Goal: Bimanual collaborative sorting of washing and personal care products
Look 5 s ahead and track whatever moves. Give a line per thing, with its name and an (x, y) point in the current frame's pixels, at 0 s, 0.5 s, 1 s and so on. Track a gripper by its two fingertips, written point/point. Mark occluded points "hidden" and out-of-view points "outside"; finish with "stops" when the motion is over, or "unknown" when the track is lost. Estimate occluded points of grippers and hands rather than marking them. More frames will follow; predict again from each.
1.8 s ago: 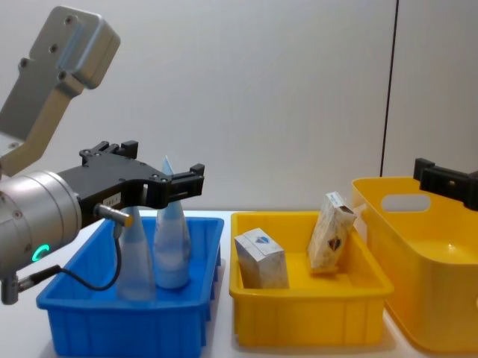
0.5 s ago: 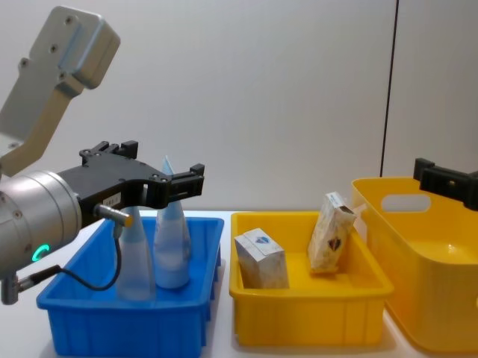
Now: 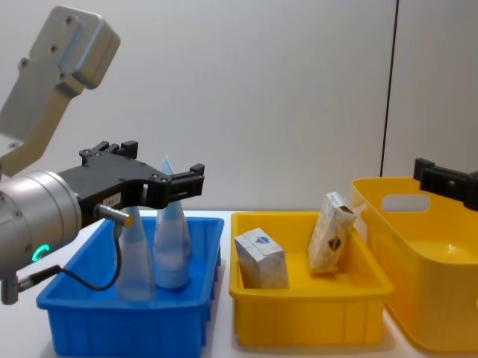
white carton with blue logo: (264, 271) (264, 271) (264, 271) (264, 271) (264, 271) (264, 271) (265, 270) (266, 270) (268, 270) (271, 269) (273, 269)
right gripper: (418, 169)/(477, 159) (406, 172)/(473, 161) (365, 192)/(421, 177) (317, 223)/(371, 205) (269, 253)/(320, 233) (257, 261)/(308, 240) (253, 263)/(305, 242) (250, 265)/(302, 244) (251, 263)/(298, 246) (258, 260)/(291, 248) (264, 257)/(285, 250)

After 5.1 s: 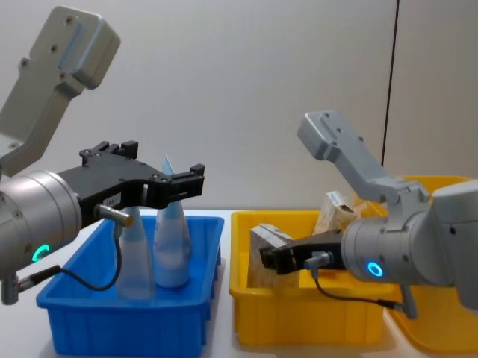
white carton with blue logo: (273, 269) (275, 251) (293, 174) (367, 97) (433, 114) (466, 137) (456, 154) (455, 231) (459, 282) (459, 288) (459, 288)
left gripper: (131, 153)/(198, 178) (131, 153)/(198, 178) (131, 153)/(198, 178) (131, 153)/(198, 178) (131, 153)/(198, 178) (131, 153)/(198, 178) (131, 153)/(198, 178) (131, 153)/(198, 178) (131, 153)/(198, 178) (121, 165)/(189, 186) (110, 184)/(181, 199)
right gripper: (264, 257)/(285, 250) (267, 238)/(287, 231) (286, 159)/(306, 153) (360, 81)/(379, 77) (426, 97)/(444, 93) (457, 118)/(476, 114) (445, 137)/(466, 132) (433, 149)/(476, 137) (425, 154)/(477, 137) stops

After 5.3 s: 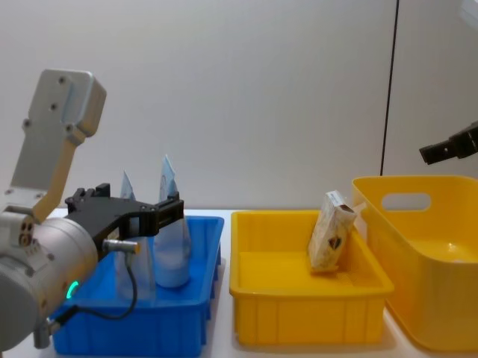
blue and white cleanser tube: (134, 250) (134, 250) (134, 250) (133, 250) (130, 250) (128, 248) (128, 248) (128, 247) (128, 238) (128, 192) (128, 147)
left gripper: (104, 195)/(176, 206) (105, 202)/(177, 210) (102, 215)/(172, 223) (99, 227)/(161, 234) (109, 232)/(147, 237) (119, 235)/(139, 237) (119, 235)/(139, 238) (119, 233)/(139, 236) (119, 222)/(138, 224) (113, 169)/(130, 168) (106, 116)/(122, 113)
right gripper: (423, 154)/(477, 137) (423, 154)/(477, 137) (423, 154)/(477, 137) (423, 154)/(477, 137) (423, 154)/(477, 137) (423, 154)/(477, 137) (423, 154)/(477, 137) (423, 154)/(477, 137) (423, 154)/(477, 137) (418, 152)/(471, 132) (412, 150)/(463, 127)

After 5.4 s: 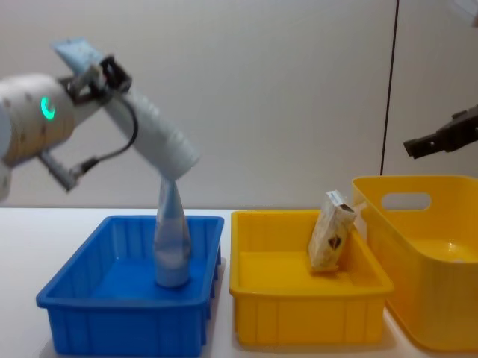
blue and white cleanser tube: (128, 110) (159, 40) (177, 11) (183, 9) (186, 10) (191, 17) (203, 27) (207, 30) (205, 33) (201, 35) (201, 36)
left gripper: (101, 74)/(116, 69) (129, 12)/(143, 11) (149, 0)/(163, 0) (156, 0)/(170, 0) (160, 0)/(174, 0) (166, 0)/(179, 0) (177, 0)/(190, 0) (180, 0)/(194, 0) (178, 1)/(192, 0) stops
right gripper: (408, 148)/(457, 122) (377, 146)/(418, 116) (347, 128)/(385, 97) (304, 98)/(342, 65) (273, 98)/(311, 68) (256, 109)/(295, 80) (236, 113)/(277, 87) (219, 113)/(260, 89) (205, 102)/(249, 79) (198, 90)/(241, 66) (194, 78)/(235, 54)

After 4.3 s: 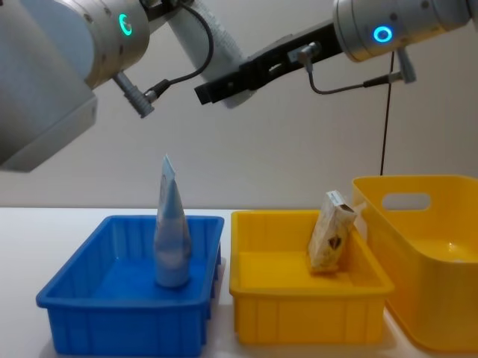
blue and white cleanser tube: (202, 35) (201, 36) (201, 37) (201, 38) (204, 39) (223, 40) (273, 38) (362, 53) (429, 98) (447, 126) (456, 147)
left gripper: (176, 2)/(189, 0) (176, 3)/(189, 0) (176, 3)/(189, 0) (174, 5)/(192, 0) (163, 9)/(201, 0) (156, 12)/(208, 0) stops
right gripper: (199, 95)/(243, 70) (196, 83)/(237, 59) (193, 74)/(232, 52) (193, 72)/(227, 51) (195, 71)/(220, 55) (216, 70)/(235, 57) (269, 69)/(286, 56) (361, 82)/(378, 70) (429, 122)/(446, 110) (450, 148)/(466, 135) (460, 169)/(474, 156)

